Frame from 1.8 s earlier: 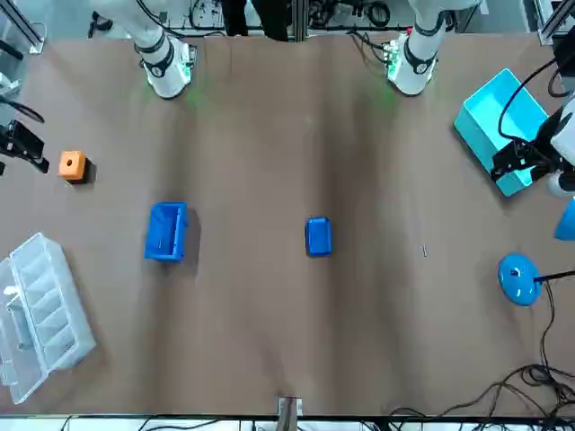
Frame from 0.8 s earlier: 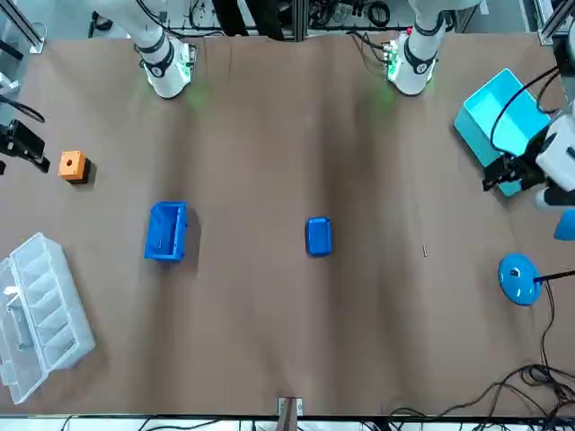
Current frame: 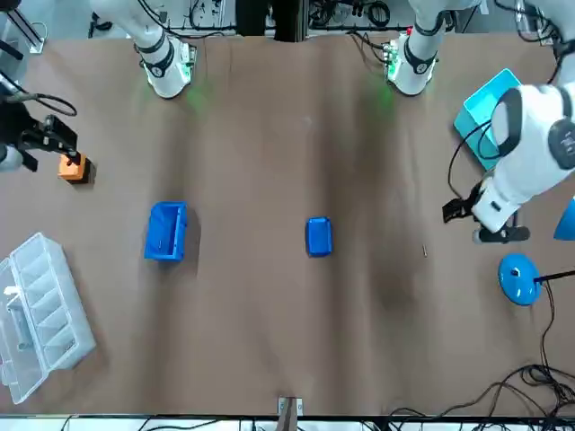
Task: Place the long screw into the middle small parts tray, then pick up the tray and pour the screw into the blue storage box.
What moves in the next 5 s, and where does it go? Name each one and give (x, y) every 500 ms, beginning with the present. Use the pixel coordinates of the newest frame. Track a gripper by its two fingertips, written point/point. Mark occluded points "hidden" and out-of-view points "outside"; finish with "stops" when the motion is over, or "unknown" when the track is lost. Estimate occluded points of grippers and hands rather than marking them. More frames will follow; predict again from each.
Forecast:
left gripper: (77, 163)/(35, 171) (67, 164)/(23, 170) (58, 166)/(15, 169) (53, 166)/(10, 168) (49, 166)/(6, 168) stops
right gripper: (445, 222)/(475, 220) (425, 240)/(448, 237) (420, 247)/(441, 244) (418, 248)/(437, 247) (416, 250)/(434, 250) (416, 252)/(432, 252) (417, 253)/(431, 252) (419, 253)/(430, 253) (422, 253)/(427, 253) (417, 253)/(422, 253) (384, 238)/(389, 238)

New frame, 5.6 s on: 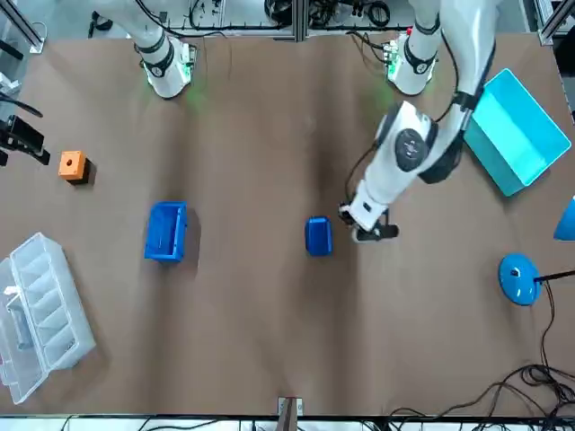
left gripper: (47, 164)/(4, 165) (46, 164)/(4, 165) (48, 162)/(6, 163) (59, 160)/(18, 162) (88, 176)/(49, 179) (155, 203)/(123, 213) (226, 224)/(203, 221) (279, 228)/(265, 224) (306, 227)/(296, 224) (314, 226)/(305, 225) (314, 227)/(305, 227)
right gripper: (344, 220)/(349, 221) (325, 214)/(329, 216) (314, 225)/(318, 227) (312, 235)/(316, 236) (314, 241)/(325, 242) (355, 230)/(378, 233) (425, 224)/(459, 221) (476, 173)/(515, 172) (489, 160)/(528, 159) (489, 163)/(528, 163) (491, 166)/(530, 165)

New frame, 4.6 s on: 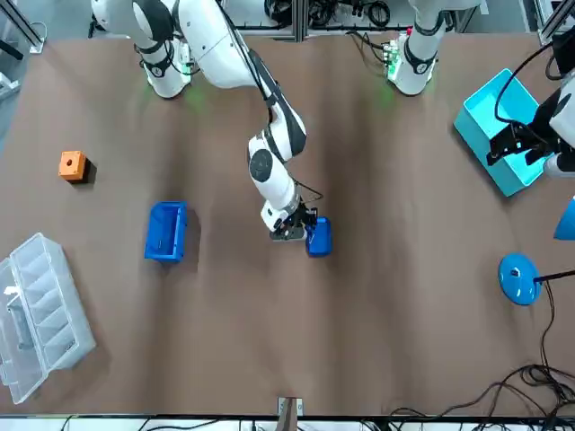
small blue parts tray: (318, 236) (318, 236) (318, 236) (319, 236) (320, 237) (317, 248) (309, 264) (267, 270) (209, 261) (165, 248) (155, 238)
left gripper: (314, 226)/(305, 225) (314, 227)/(305, 227) (315, 227)/(307, 228) (315, 227)/(309, 229) (315, 226)/(311, 228) (311, 235)/(307, 237) (302, 251)/(298, 253) (258, 258)/(254, 261) (198, 253)/(194, 256) (153, 242)/(148, 245) (143, 233)/(139, 236)
right gripper: (489, 164)/(528, 163) (491, 166)/(531, 165) (490, 171)/(530, 170) (489, 173)/(530, 173) stops

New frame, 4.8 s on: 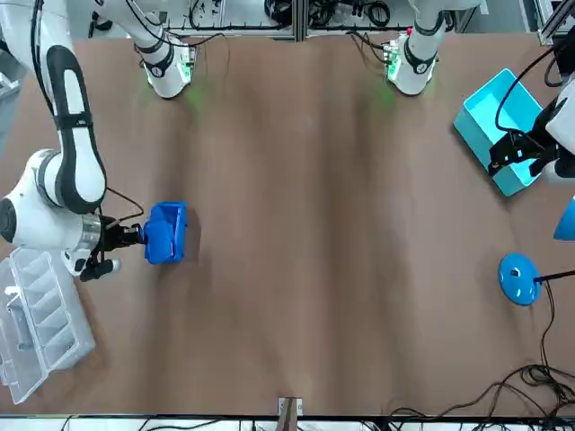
small blue parts tray: (160, 242) (147, 233) (141, 227) (142, 227) (142, 230) (143, 232) (145, 233) (148, 232) (151, 231) (156, 229) (156, 229)
left gripper: (148, 236)/(144, 240) (136, 228)/(132, 231) (132, 223)/(128, 226) (133, 222)/(130, 225) (135, 223)/(131, 227) (136, 225)/(133, 229) (138, 227)/(135, 230) (141, 227)/(137, 231) (143, 228)/(139, 231) stops

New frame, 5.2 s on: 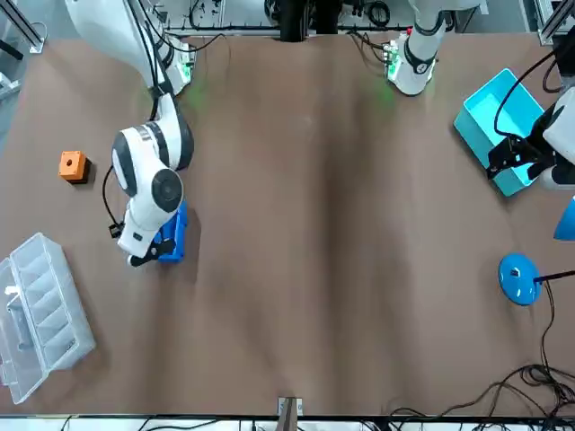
small blue parts tray: (155, 230) (168, 230) (225, 227) (279, 227) (314, 230) (328, 223) (331, 228) (324, 236) stops
left gripper: (144, 226)/(140, 230) (161, 223)/(157, 226) (217, 219)/(213, 222) (270, 217)/(265, 220) (308, 220)/(302, 222) (323, 213)/(318, 215) (325, 216)/(321, 219) (319, 224)/(314, 227) (317, 228)/(311, 230) (304, 239)/(295, 235) (231, 233)/(214, 232)

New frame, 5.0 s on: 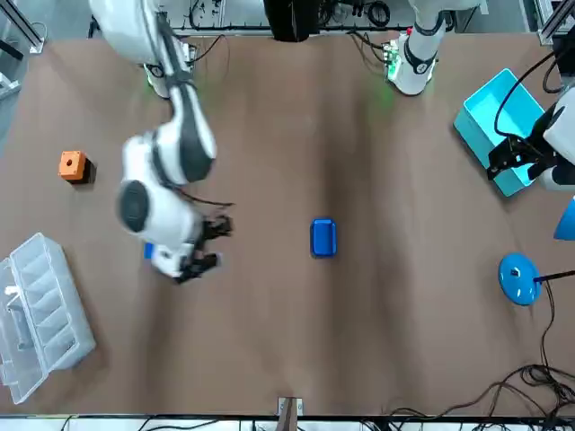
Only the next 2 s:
left gripper: (231, 233)/(214, 232) (151, 214)/(124, 218) (105, 186)/(70, 189) (70, 169)/(29, 173) (61, 171)/(19, 171)

